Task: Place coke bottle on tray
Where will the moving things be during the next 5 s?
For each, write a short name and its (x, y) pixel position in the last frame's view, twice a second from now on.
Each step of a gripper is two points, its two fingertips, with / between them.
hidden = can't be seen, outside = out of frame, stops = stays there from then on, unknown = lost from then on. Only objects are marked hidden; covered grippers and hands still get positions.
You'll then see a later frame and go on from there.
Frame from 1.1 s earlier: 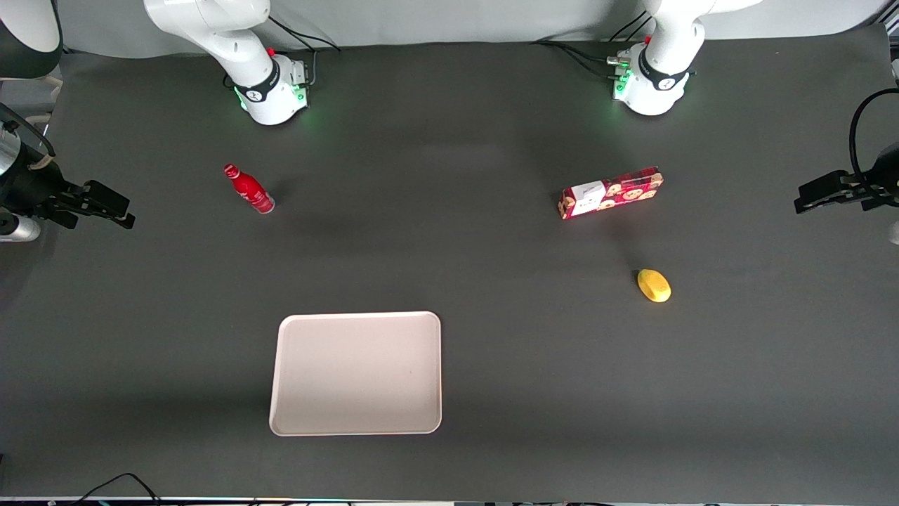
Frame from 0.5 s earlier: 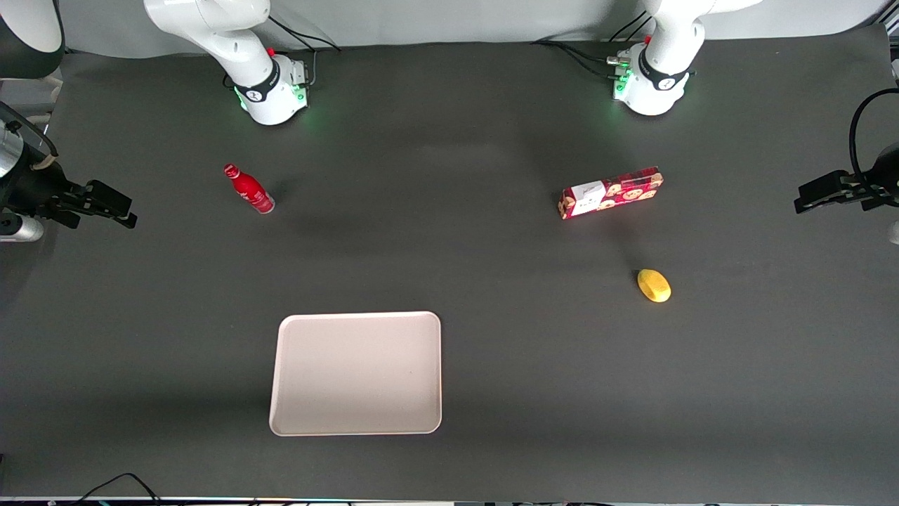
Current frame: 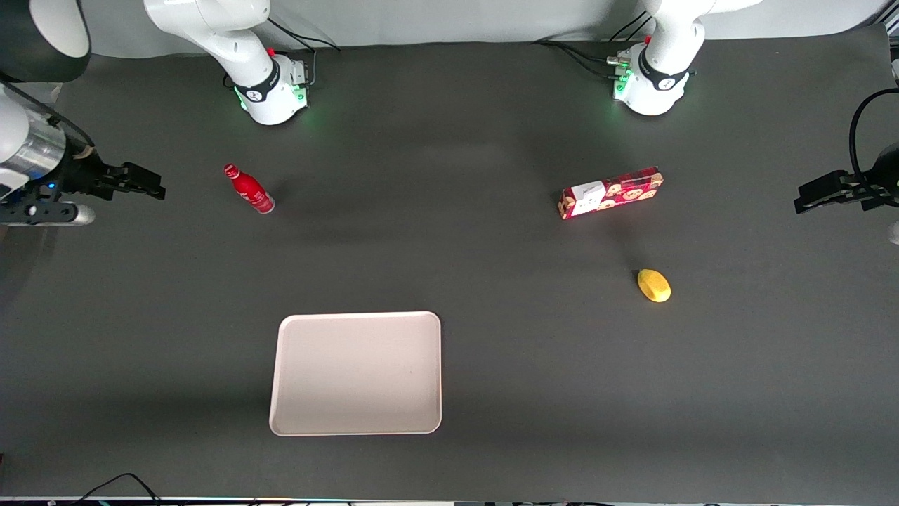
red coke bottle: (251, 190) (251, 190) (251, 190) (251, 190) (251, 190) (251, 190) (251, 190) (248, 191) (246, 192) (217, 187) (155, 167)
gripper: (115, 196)/(163, 196) (159, 168)/(201, 167) (196, 169)/(234, 167) (206, 173)/(243, 171) (214, 176)/(250, 173) (215, 178)/(251, 175) (222, 179)/(249, 177) (230, 179)/(243, 178) (228, 180)/(241, 179) (196, 173)/(210, 172) (124, 147)/(142, 147)

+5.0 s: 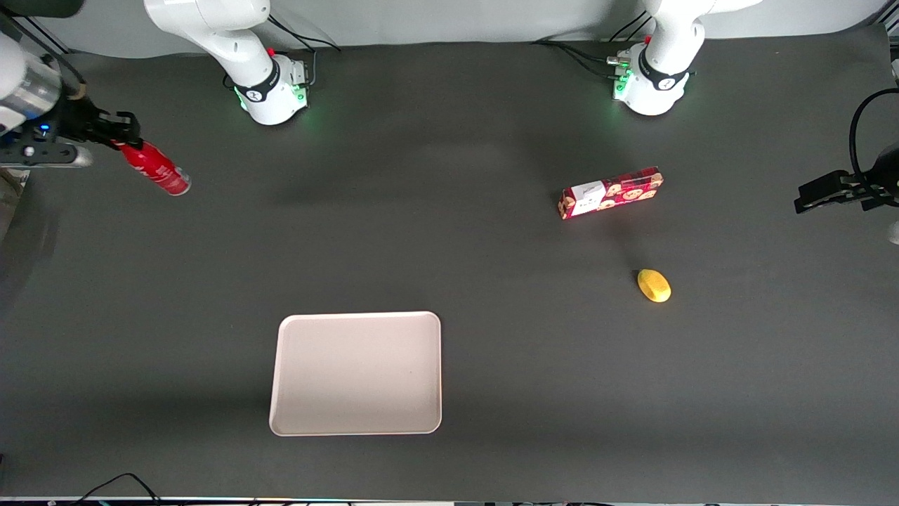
red coke bottle: (155, 167) (140, 221) (176, 291) (234, 340) (269, 355) (277, 365) stops
gripper: (124, 147)/(142, 147) (100, 200)/(120, 200) (140, 277)/(160, 277) (210, 334)/(228, 334) (251, 347)/(267, 346) (256, 358)/(271, 358) (258, 361)/(274, 361) (245, 365)/(282, 364) (195, 359)/(245, 357) (136, 294)/(191, 292) (96, 230)/(145, 229)

